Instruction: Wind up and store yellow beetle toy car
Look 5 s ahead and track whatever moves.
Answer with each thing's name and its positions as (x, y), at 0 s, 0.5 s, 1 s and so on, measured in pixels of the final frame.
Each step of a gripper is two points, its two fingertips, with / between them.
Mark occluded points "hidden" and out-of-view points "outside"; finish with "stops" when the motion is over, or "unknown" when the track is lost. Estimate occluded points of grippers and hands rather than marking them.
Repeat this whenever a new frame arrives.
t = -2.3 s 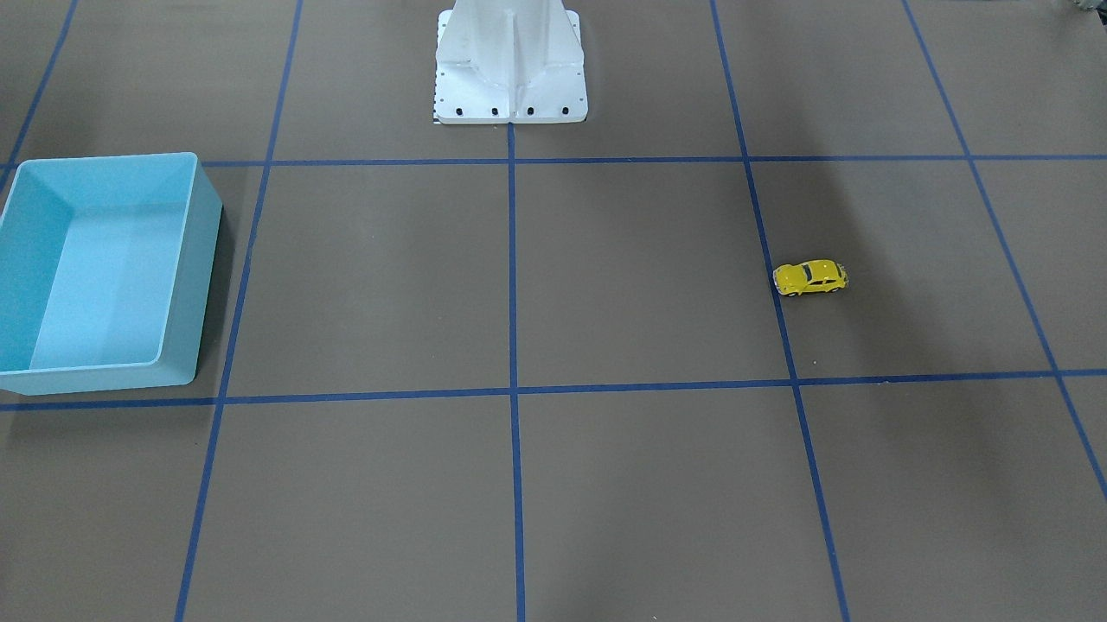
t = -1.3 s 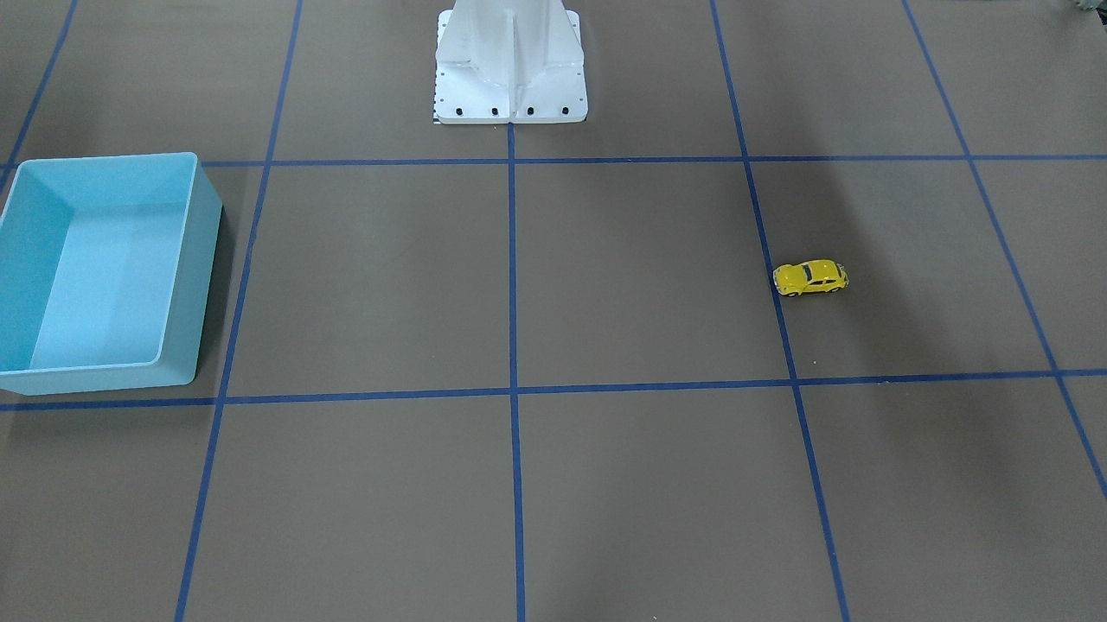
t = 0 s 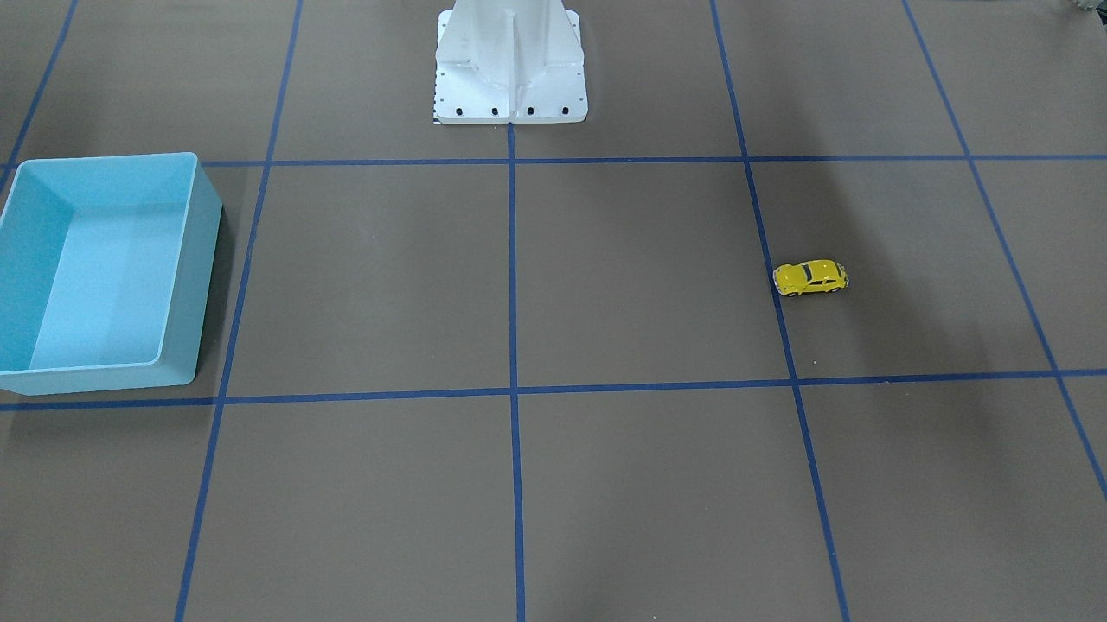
robot's left gripper: outside (1105, 261)/(1039, 248) (977, 263)/(916, 235) (880, 252)/(836, 205) (850, 258)/(816, 208) (839, 281)/(820, 230) (841, 292)/(824, 241) (840, 303)/(823, 253) (832, 308)/(816, 258) (822, 304)/(808, 256) (818, 300)/(804, 256)

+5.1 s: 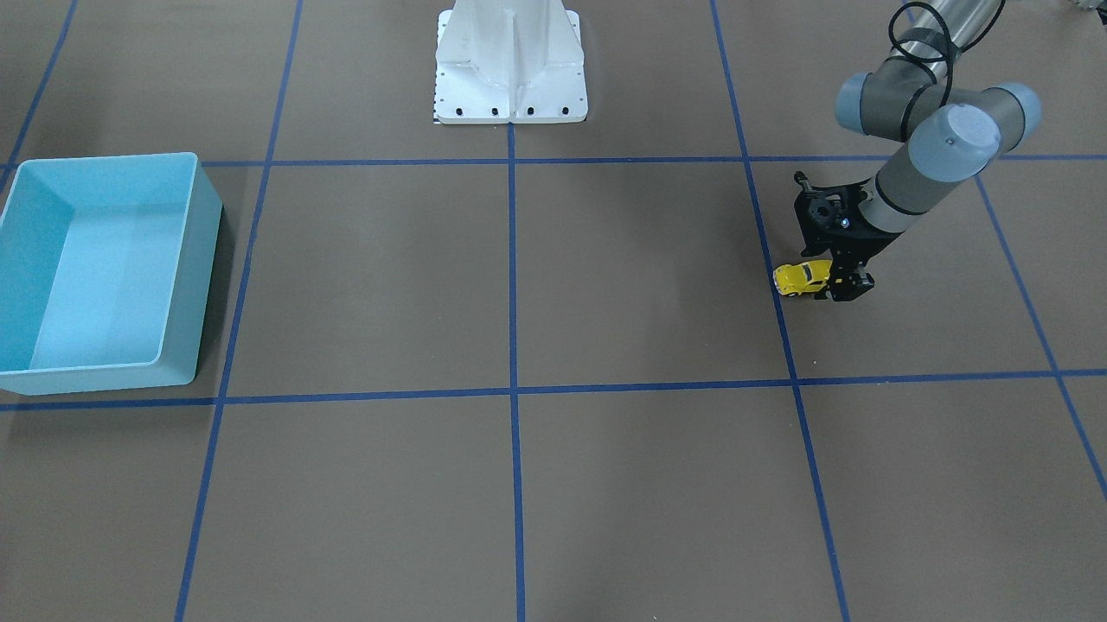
yellow beetle toy car: (809, 276) (771, 265) (732, 253) (693, 242) (698, 239) (709, 237) (721, 236) (735, 234) (747, 233) (758, 232) (770, 231)
robot's left gripper: (817, 299)/(804, 257) (808, 291)/(801, 267) (768, 281)/(763, 256) (695, 262)/(695, 238) (686, 256)/(687, 232) (706, 253)/(706, 229) (720, 255)/(720, 231) (733, 253)/(733, 229) (745, 249)/(744, 225) (756, 246)/(755, 222) (769, 247)/(767, 224)

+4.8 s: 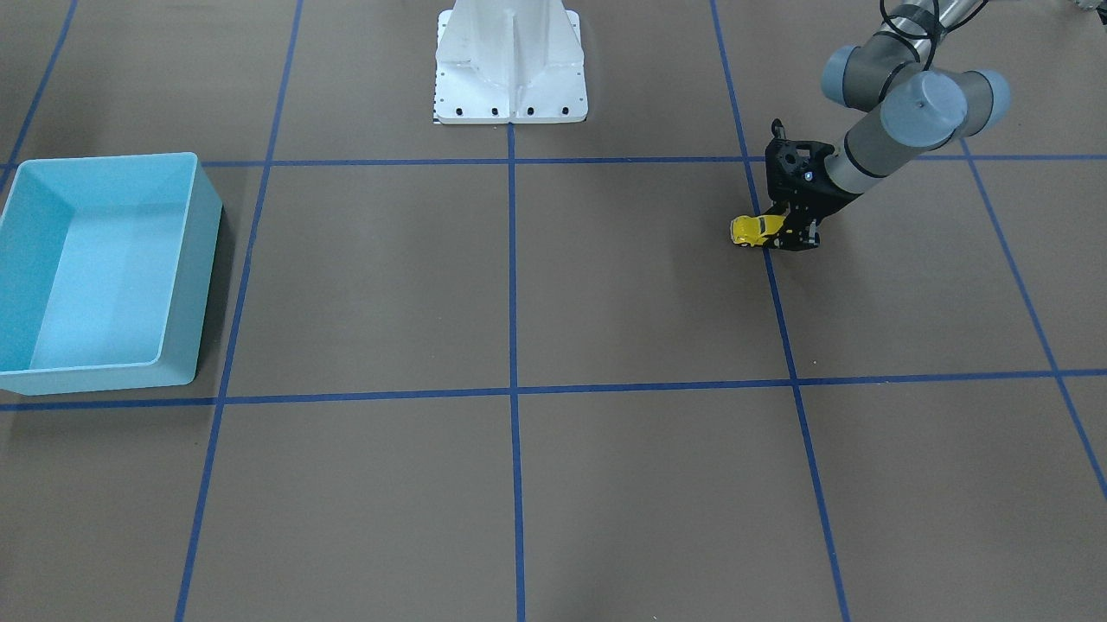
yellow beetle toy car: (764, 232) (778, 230) (787, 229) (795, 228) (805, 227) (814, 225) (823, 224) (831, 223) (839, 221) (847, 219) (856, 216)
robot's left gripper: (765, 247)/(763, 224) (777, 247)/(774, 223) (788, 245)/(785, 222) (795, 245)/(792, 222) (800, 244)/(797, 221) (808, 242)/(805, 219) (826, 241)/(824, 218) (835, 239)/(833, 216) (838, 238)/(837, 215) (847, 236)/(846, 213) (856, 234)/(854, 211)

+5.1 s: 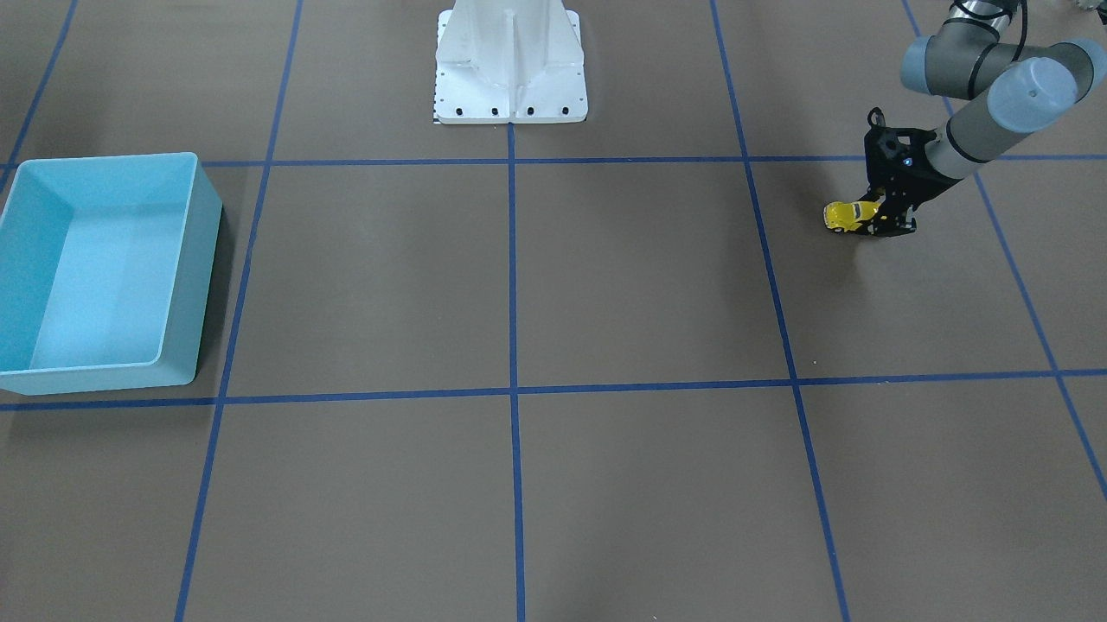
yellow beetle toy car: (858, 216) (869, 215) (880, 215) (888, 214) (894, 214) (901, 214) (866, 209) (788, 197) (638, 172) (487, 147) (389, 131)
robot's left gripper: (857, 234)/(856, 211) (869, 231)/(867, 208) (881, 231)/(879, 208) (887, 231)/(885, 208) (895, 233)/(893, 210) (900, 232)/(898, 209) (906, 234)/(905, 206) (928, 243)/(927, 199) (940, 241)/(937, 197) (947, 239)/(943, 194) (951, 236)/(945, 189)

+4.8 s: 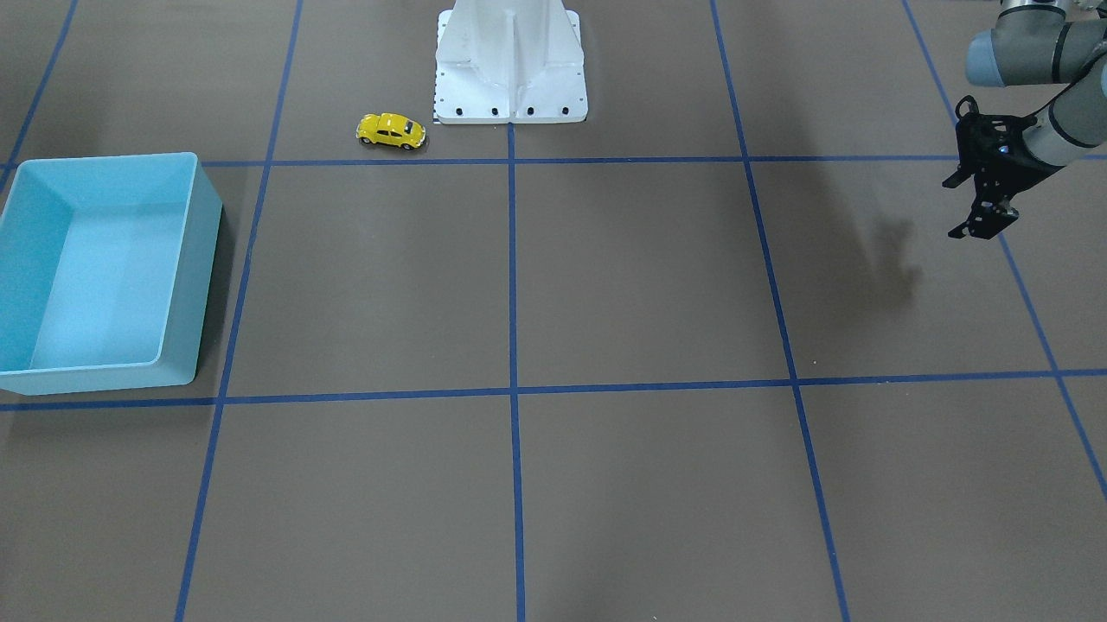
robot's left gripper: (949, 237)/(944, 191) (959, 234)/(951, 187) (1023, 223)/(993, 175) (1096, 195)/(1035, 170) outside/(1062, 178) outside/(1078, 179) outside/(1101, 178) outside outside stops
robot's right gripper: outside outside outside outside outside outside outside outside (147, 148)/(83, 209) (227, 88)/(189, 155) (252, 70)/(239, 134)

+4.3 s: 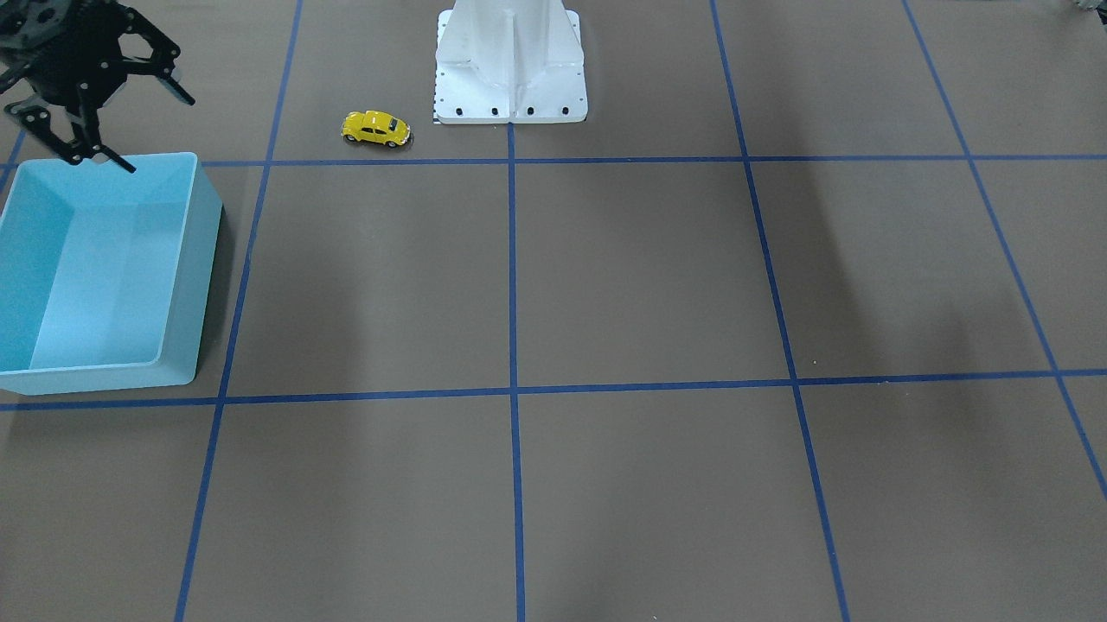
yellow beetle toy car: (375, 128) (375, 128) (375, 128) (375, 128) (375, 128) (375, 128) (375, 128) (377, 129) (378, 130) (356, 145) (248, 208)
robot's right gripper: (200, 110)/(149, 175) (232, 75)/(207, 143) (280, 71)/(272, 133) (350, 97)/(338, 152) (383, 105)/(367, 150) (388, 101)/(372, 141) (389, 109)/(373, 148) (386, 120)/(372, 157) (390, 126)/(380, 152) (381, 140)/(370, 162) (278, 209)/(255, 235)

